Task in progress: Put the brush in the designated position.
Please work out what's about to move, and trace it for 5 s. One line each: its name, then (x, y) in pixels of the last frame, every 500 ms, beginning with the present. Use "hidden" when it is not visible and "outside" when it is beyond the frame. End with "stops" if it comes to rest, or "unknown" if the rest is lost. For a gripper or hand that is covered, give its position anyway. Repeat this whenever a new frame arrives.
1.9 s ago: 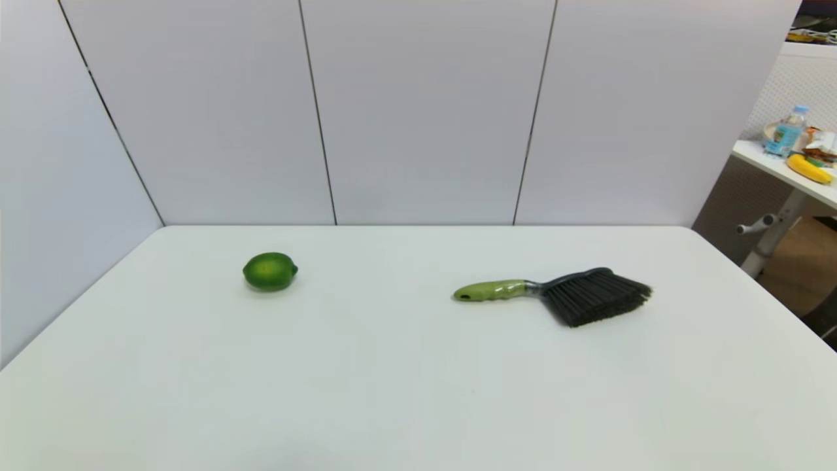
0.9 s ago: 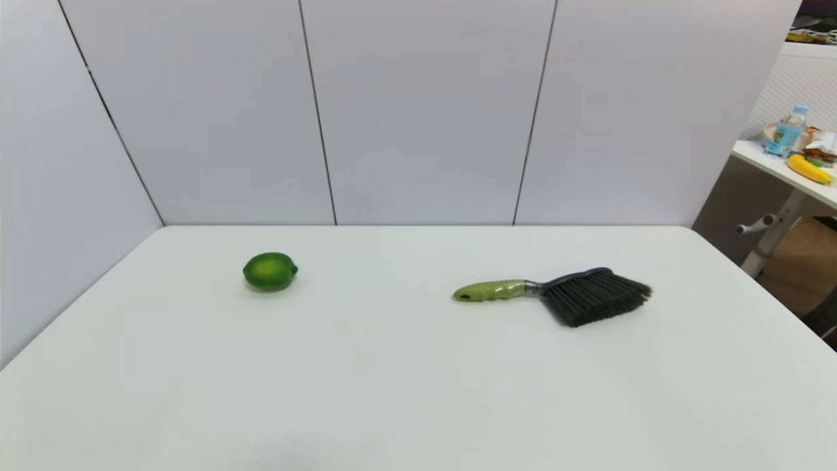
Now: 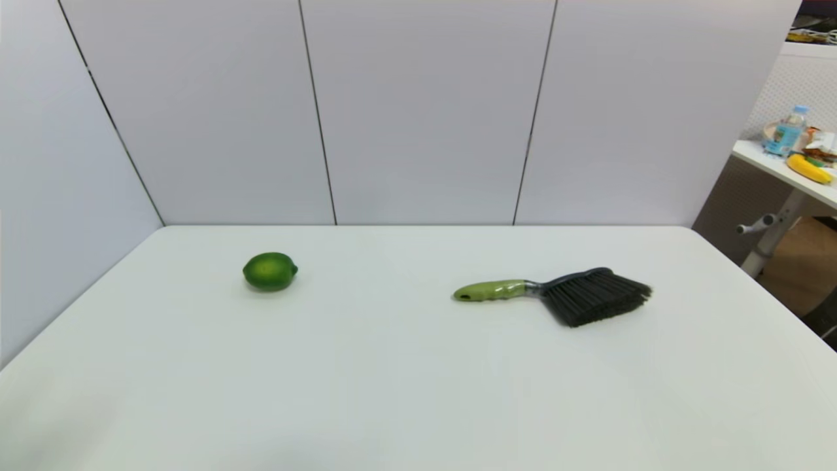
robot's left gripper: outside outside (235, 88) (415, 233) (488, 302) (493, 331) (493, 316) (515, 281) (526, 272) (520, 284) (512, 286)

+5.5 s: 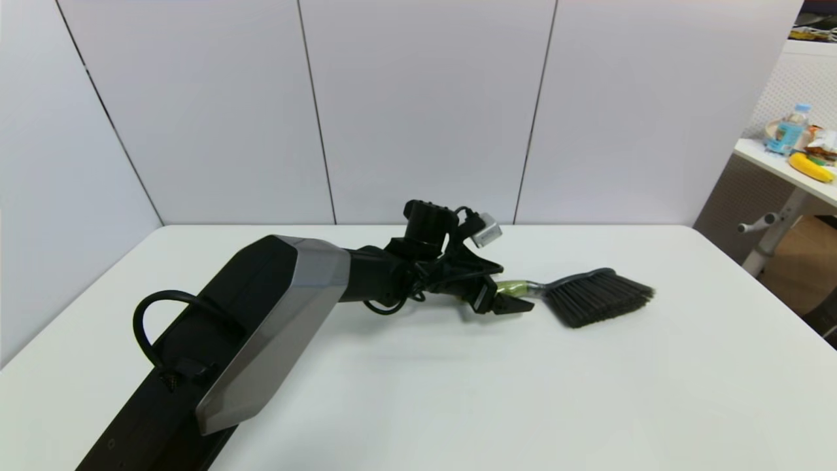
hand brush with green handle: (565, 294) (568, 295) (575, 294) (580, 296) (569, 283) (559, 275) (555, 249) (547, 224) (485, 168) (376, 122) (229, 124)
robot's left gripper: (509, 289) (508, 293) (505, 301) (505, 302) (505, 300) (501, 283) (498, 260) (490, 236) (448, 188) (319, 132) (157, 123)

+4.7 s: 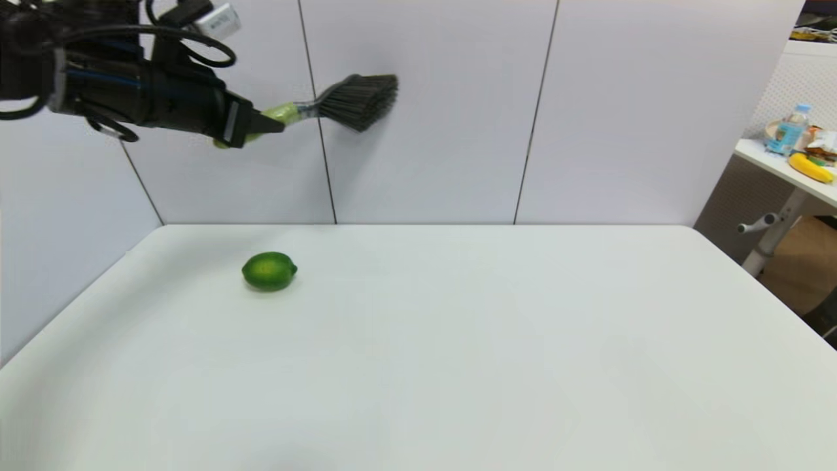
hand brush with green handle: (320, 110) (183, 131) (133, 201) (149, 240) (165, 263) (171, 275) (176, 286) (180, 304) stops
robot's left gripper: (265, 120) (116, 137) (64, 216) (95, 273) (118, 297) (124, 308) (128, 312) (125, 300) (62, 189) outside outside

